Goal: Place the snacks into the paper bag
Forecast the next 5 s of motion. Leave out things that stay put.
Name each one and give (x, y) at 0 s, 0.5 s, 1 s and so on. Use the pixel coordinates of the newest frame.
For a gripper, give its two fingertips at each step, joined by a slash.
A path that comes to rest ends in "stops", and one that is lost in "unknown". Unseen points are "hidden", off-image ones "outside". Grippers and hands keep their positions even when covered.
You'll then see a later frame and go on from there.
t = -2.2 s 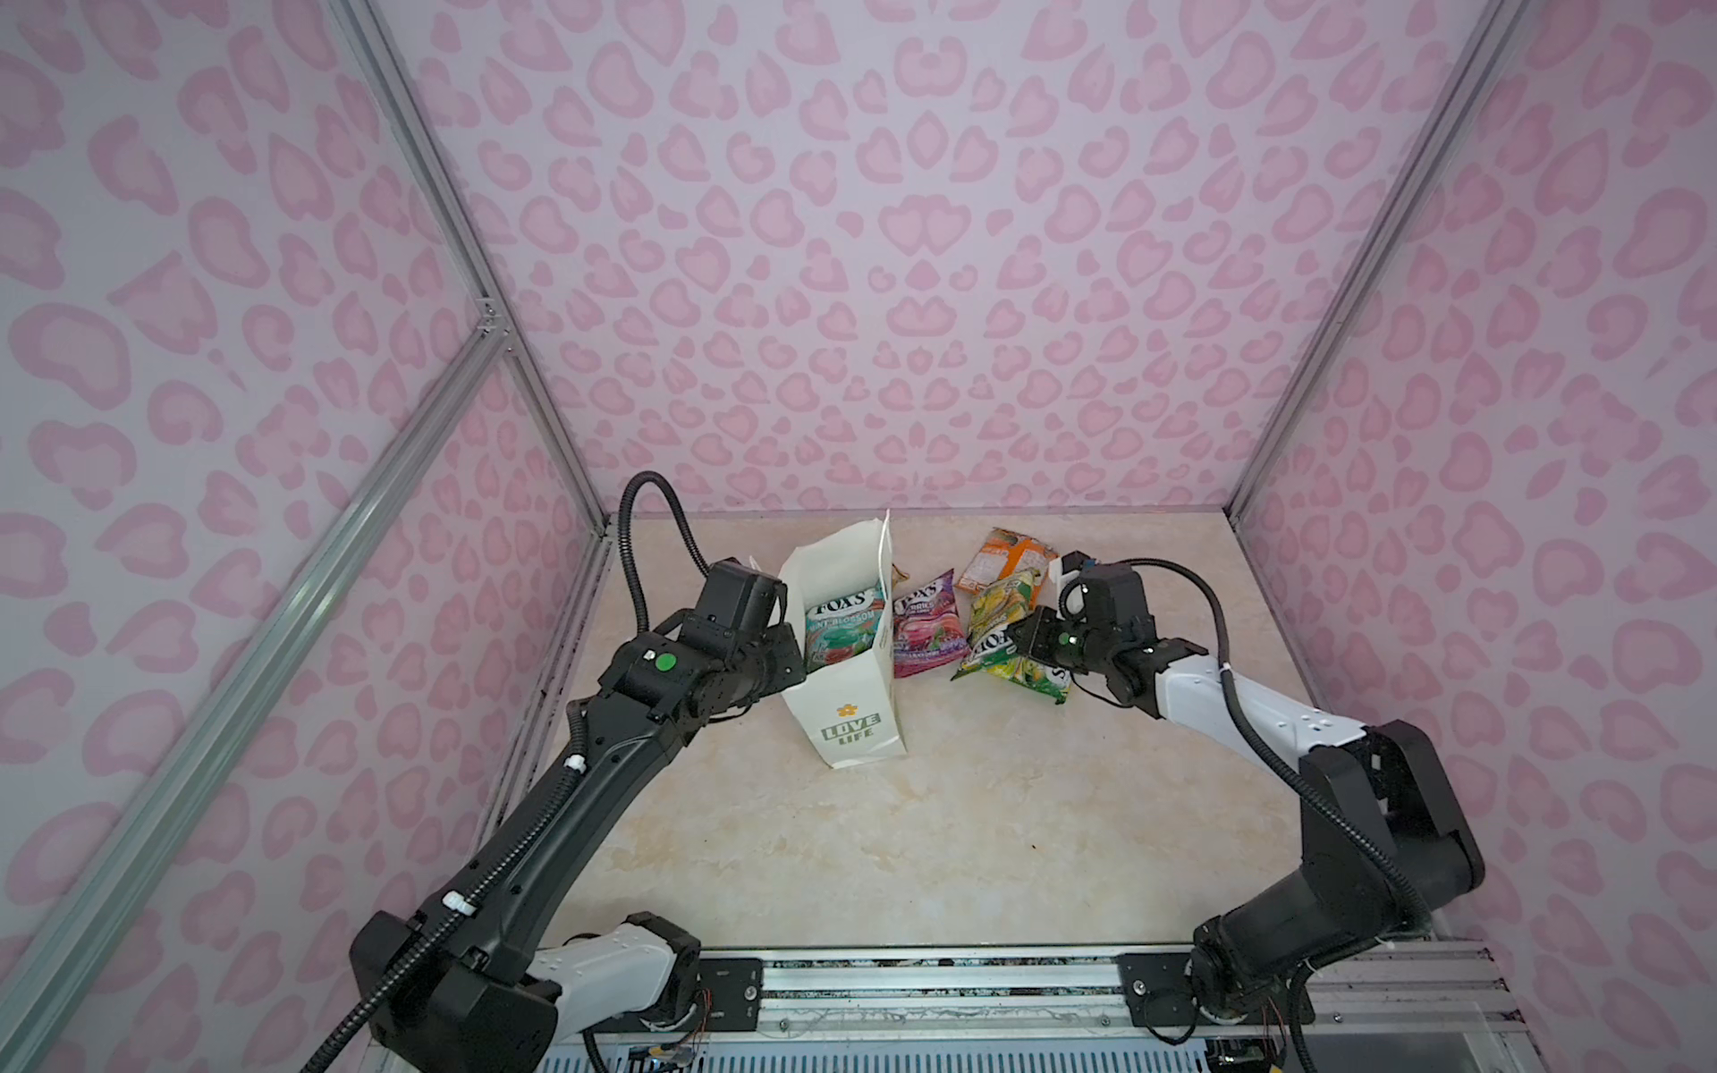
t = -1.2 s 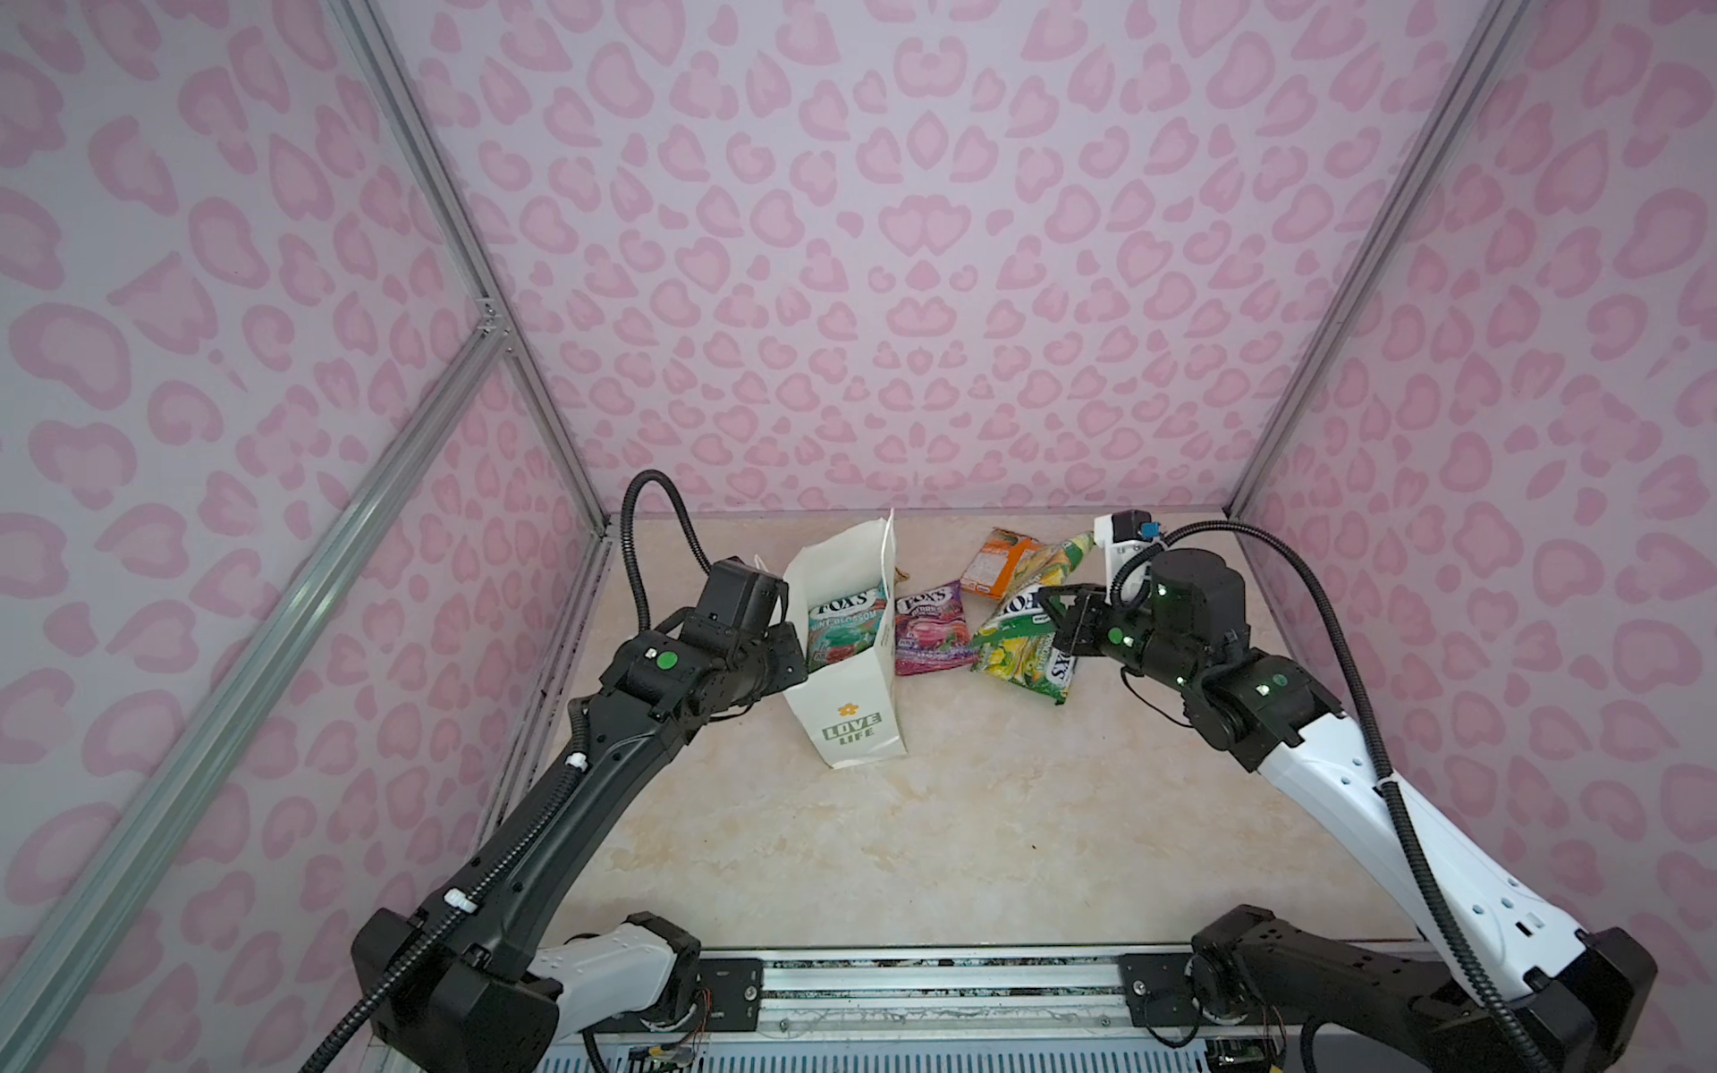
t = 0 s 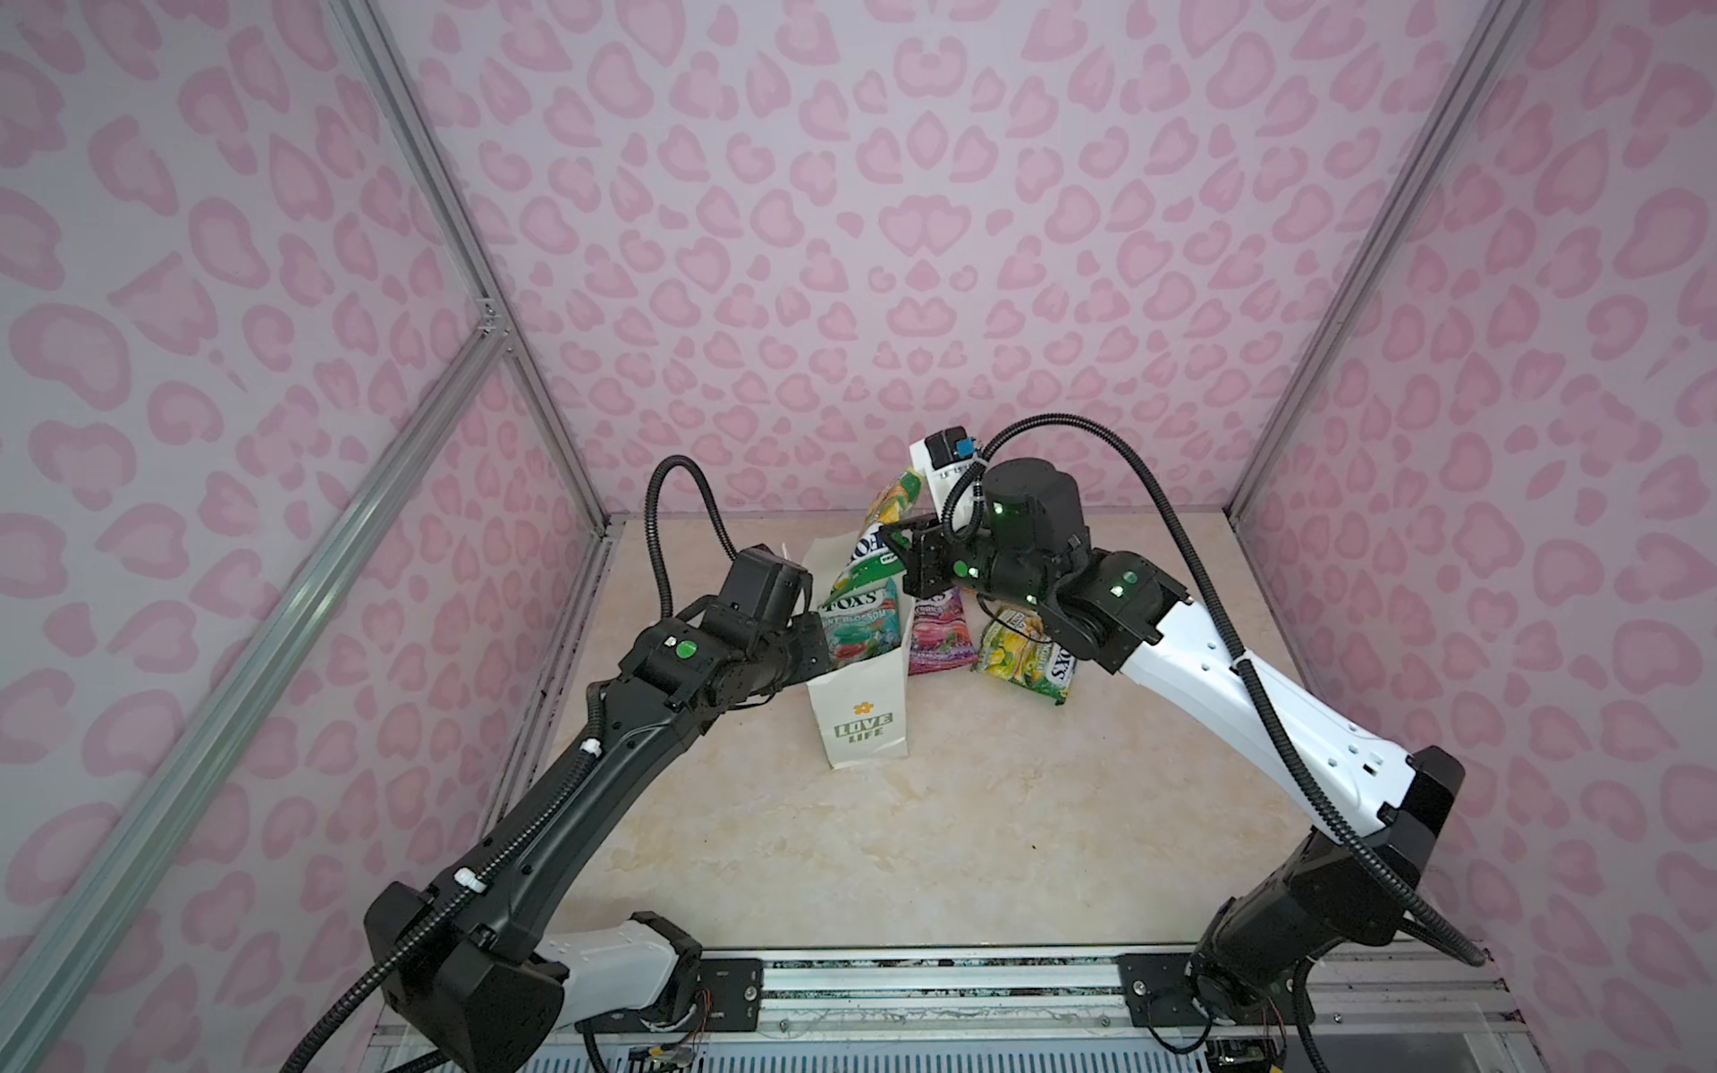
yellow-green candy packet: (877, 545) (877, 550) (869, 593) (863, 610) (856, 614) (850, 604) (854, 623) stops
robot's right gripper: (882, 530)/(884, 530) (876, 573)/(877, 572) (858, 599)/(860, 598) (856, 619)/(858, 618) (852, 619)/(854, 618) (842, 606)/(844, 605) (839, 611)/(877, 589) (883, 589)/(940, 558) (1040, 610)/(1107, 609) (1057, 649)/(1108, 670) (1045, 632)/(1087, 655)

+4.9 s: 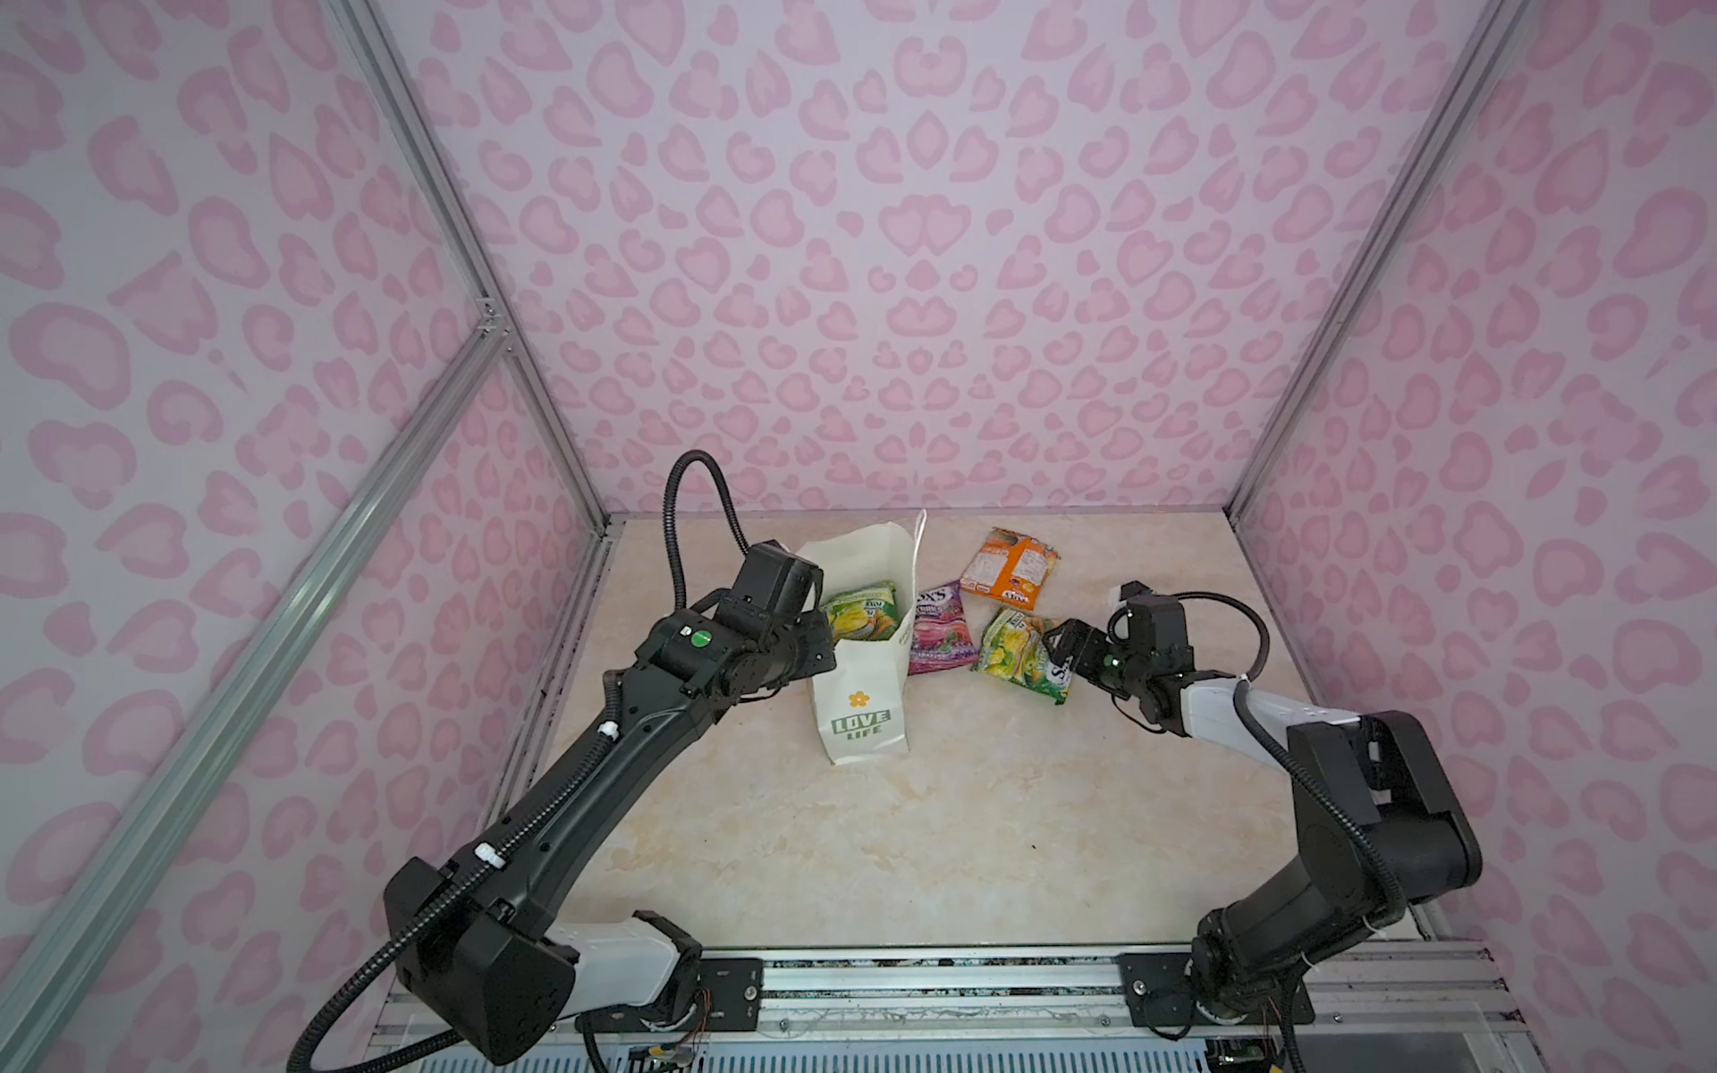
yellow-green candy packet: (1027, 655) (1027, 655) (1027, 655) (1017, 655) (1013, 657) (1028, 661) (1048, 669) (1049, 660) (1012, 596) (954, 531) (872, 549)
robot's right gripper: (1046, 637)/(1089, 661) (1044, 622)/(1082, 646) (1034, 622)/(1071, 645) (1030, 629)/(1050, 641) (1036, 636)/(1041, 638) (1048, 631)/(1050, 632) (1064, 636)/(1066, 637) (1066, 641)/(1069, 641) (1032, 561)/(1036, 561) (978, 488)/(981, 487) (888, 511)/(892, 510)

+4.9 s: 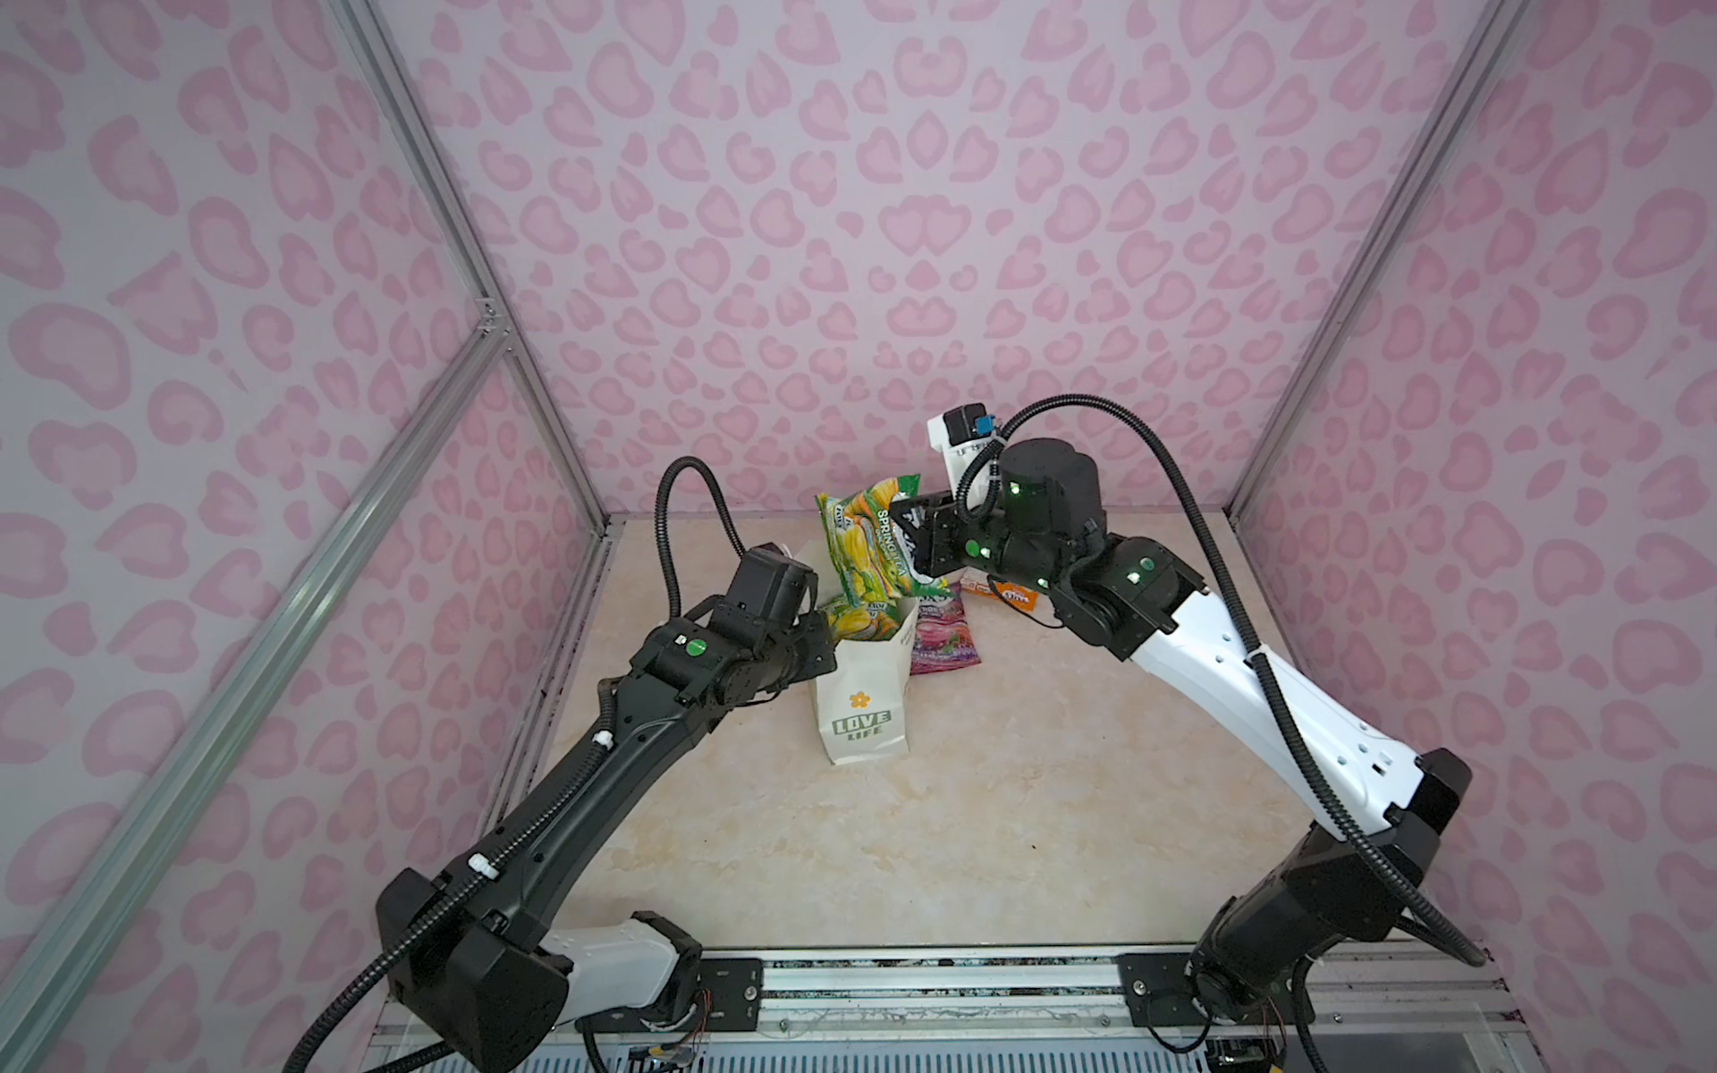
yellow-green candy packet: (875, 545) (860, 578) (864, 604) (867, 620) (867, 620) (865, 620) (860, 623) stops
robot's left gripper: (817, 647)/(819, 647) (817, 648)/(819, 647) (816, 648)/(819, 647) (815, 648)/(817, 648) (814, 646)/(816, 645) (788, 647)/(819, 642) (775, 630)/(816, 625) (771, 630)/(809, 625) (771, 618)/(795, 615) (789, 614)/(791, 614) (788, 620)/(791, 619)
robot's right gripper: (894, 507)/(898, 506) (859, 532)/(863, 531) (858, 556)/(862, 555) (834, 567)/(873, 556) (888, 549)/(945, 529) (965, 585)/(1028, 568) (1001, 622)/(1074, 613) (1001, 645)/(1067, 642) (985, 642)/(1045, 645) (972, 646)/(1022, 653) (957, 648)/(1002, 657)

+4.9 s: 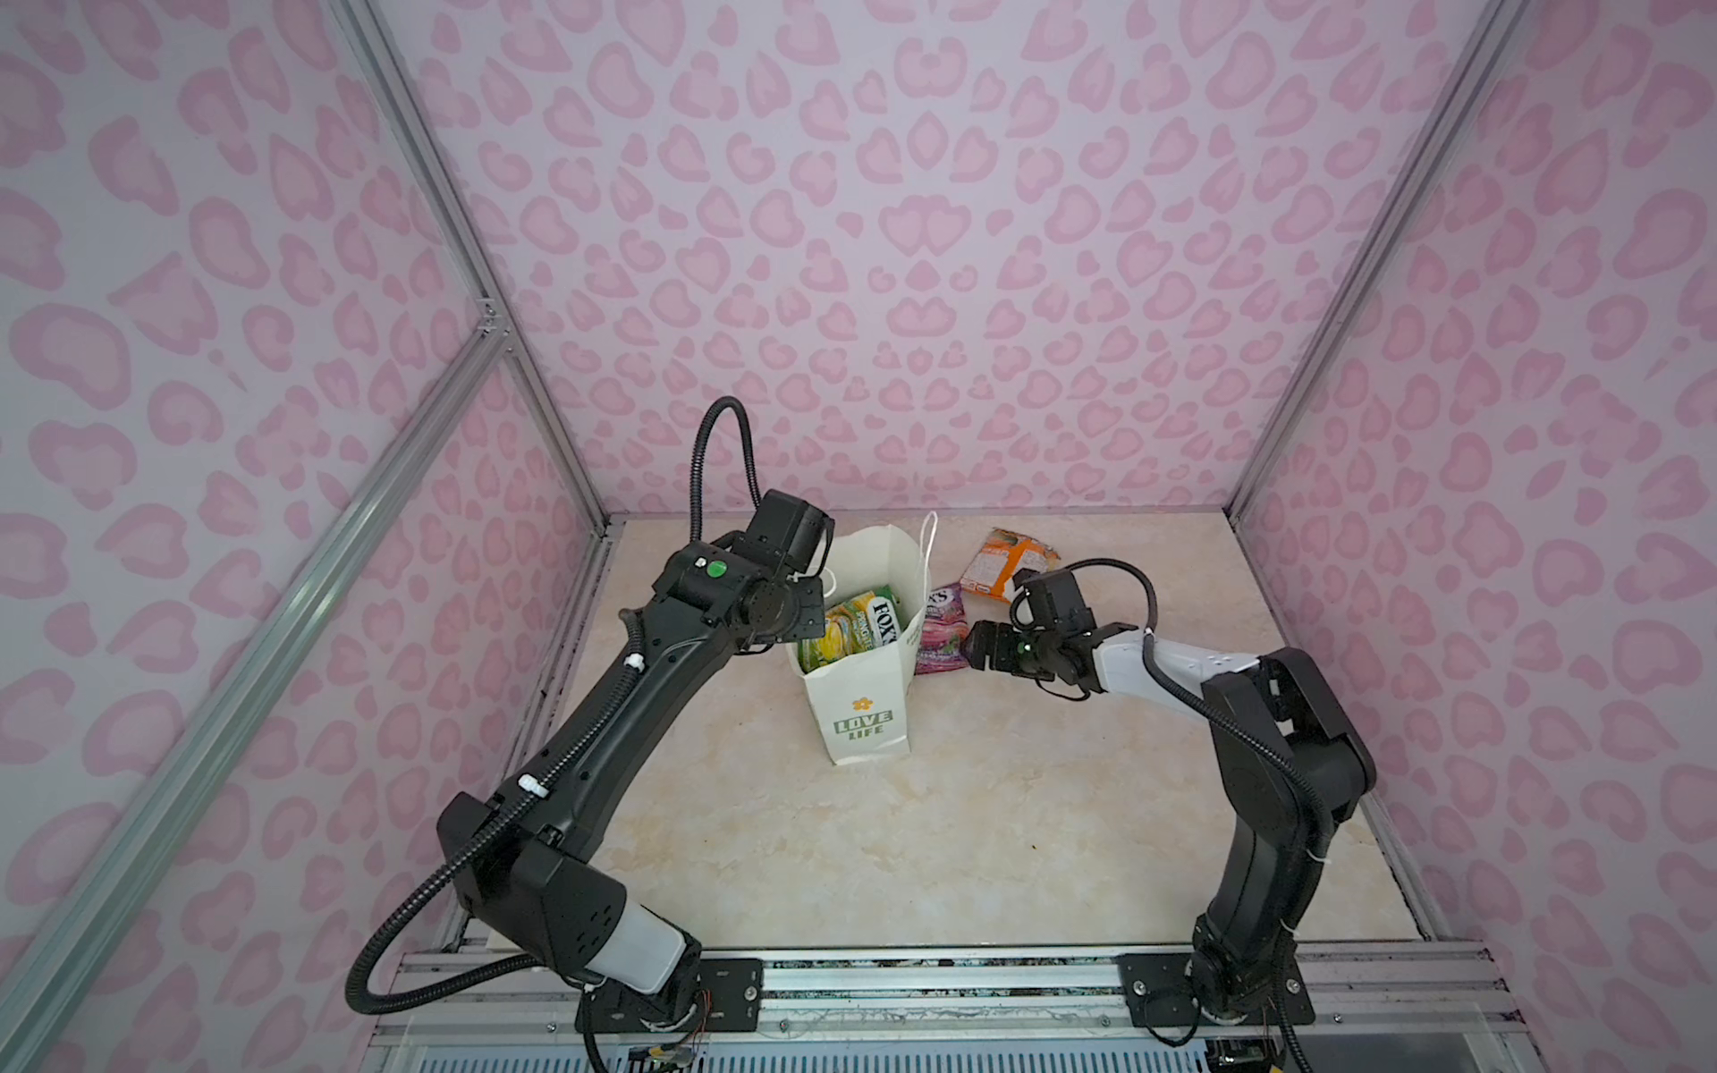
pink-purple candy packet: (939, 628) (935, 630) (934, 630) (942, 635) (965, 638) (990, 641) (1027, 606) (977, 534) (907, 496) (870, 556) (861, 581)
robot's right gripper: (962, 648)/(1008, 656) (933, 643)/(973, 651) (938, 648)/(954, 651) (953, 652)/(956, 653) (973, 649)/(975, 650) (1004, 638)/(1006, 639) (1036, 603)/(1039, 604) (1014, 518)/(1017, 518) (918, 490)/(921, 490) (858, 560)/(861, 559) (873, 584)/(876, 583)

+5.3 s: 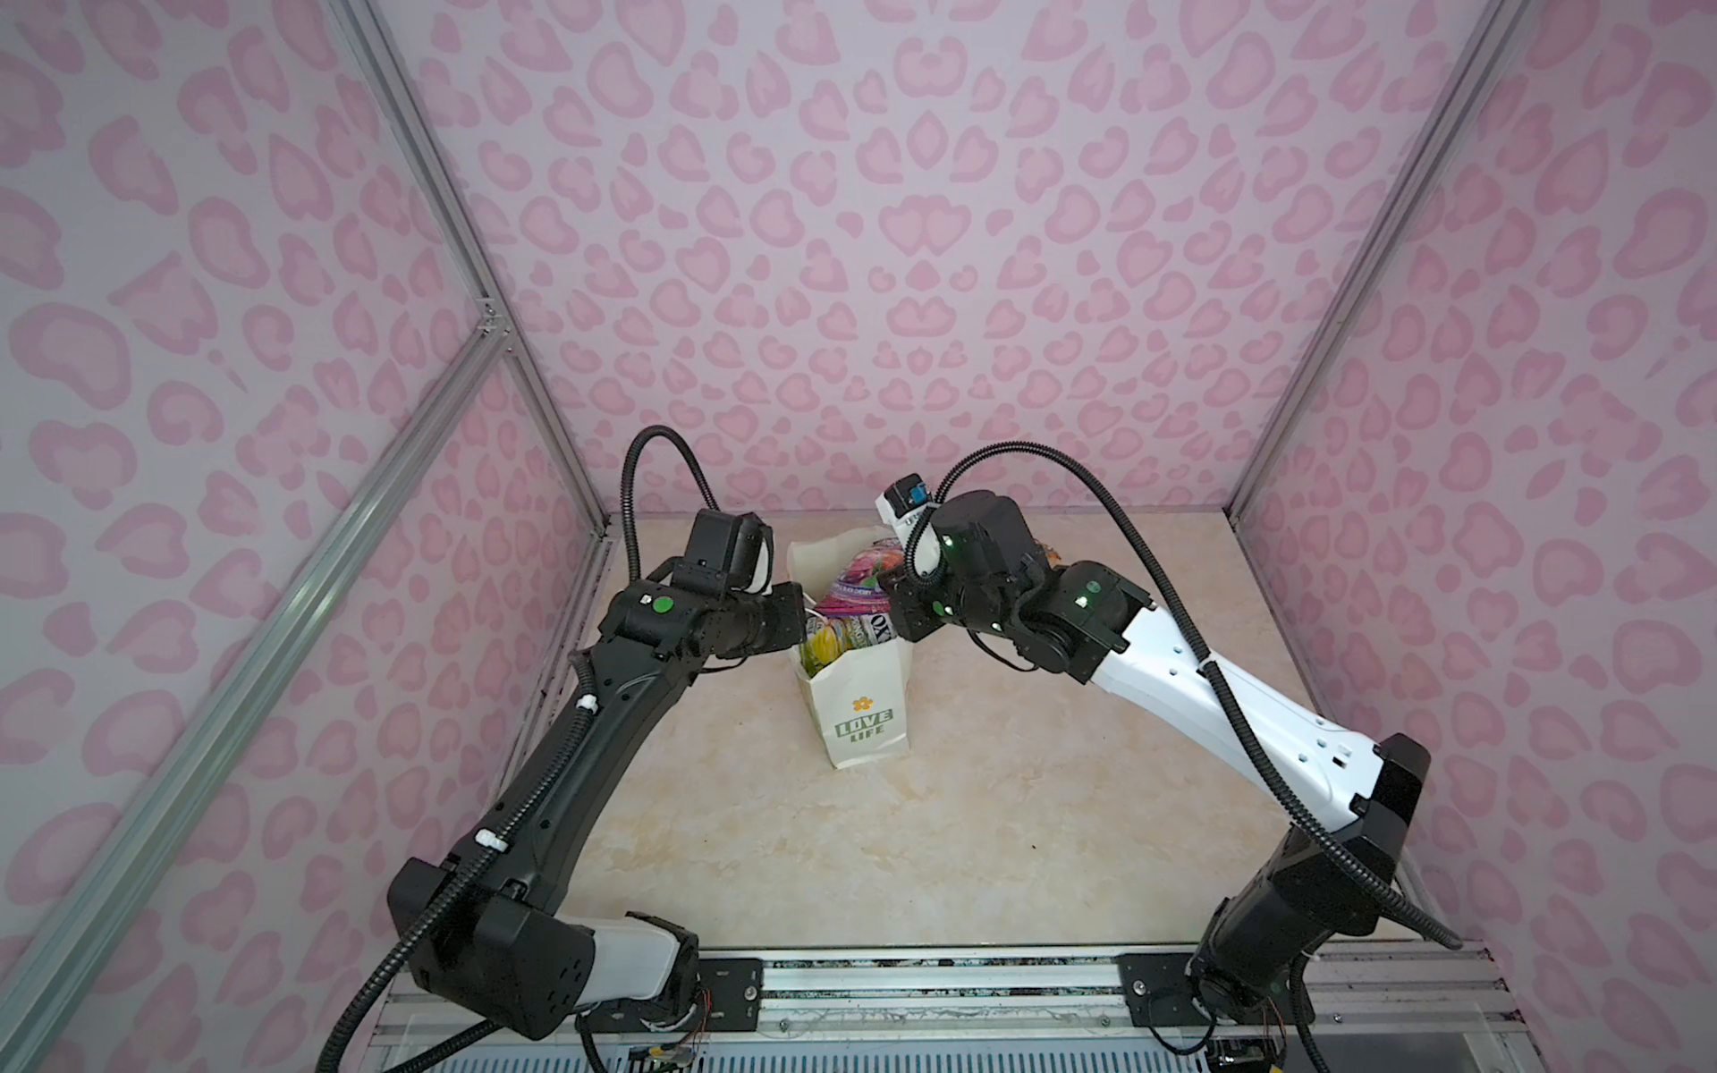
pink-purple candy packet: (867, 582) (880, 577) (885, 577) (856, 607) (847, 634) (842, 637) (842, 633) stops
robot's right gripper: (883, 578)/(886, 576) (901, 572)/(904, 570) (906, 570)/(909, 568) (860, 594)/(863, 592) (836, 625)/(839, 622) (823, 632)/(825, 629) (841, 621)/(866, 602) (842, 593)/(852, 585) (850, 604)/(862, 597) (826, 586)/(856, 567) (914, 555)/(973, 529)

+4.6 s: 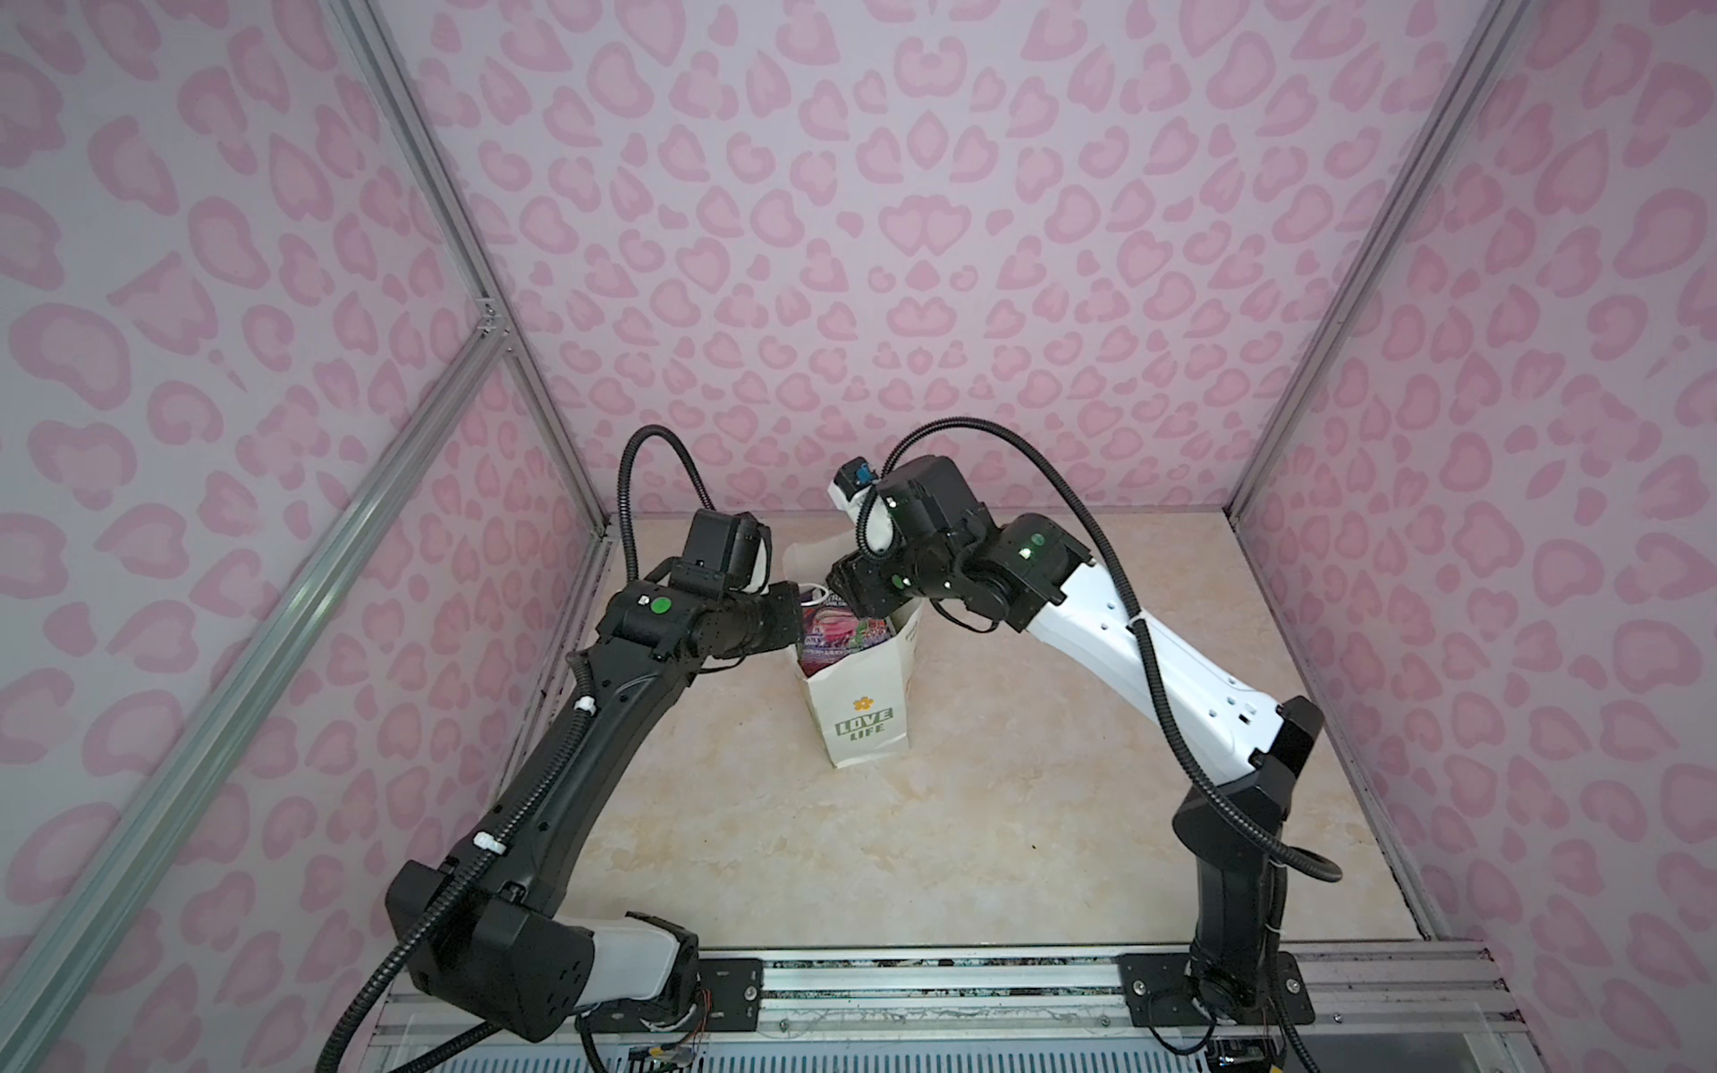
orange snack packet: hidden hidden (1006, 566) (1006, 566) (1006, 566) (1006, 566) (1004, 571) (1001, 579) (1033, 579) (1044, 541) (992, 535)
robot's right gripper: (831, 581)/(872, 555) (950, 556)/(1011, 536) (1038, 569)/(1091, 582) (1036, 556)/(1075, 579) (1034, 539)/(1066, 566) (1030, 536)/(1058, 562) (1020, 537)/(1045, 554) (1026, 555)/(1035, 561) (1050, 543)/(1053, 545) (1070, 499)/(1071, 500) (1004, 458)/(1006, 458)

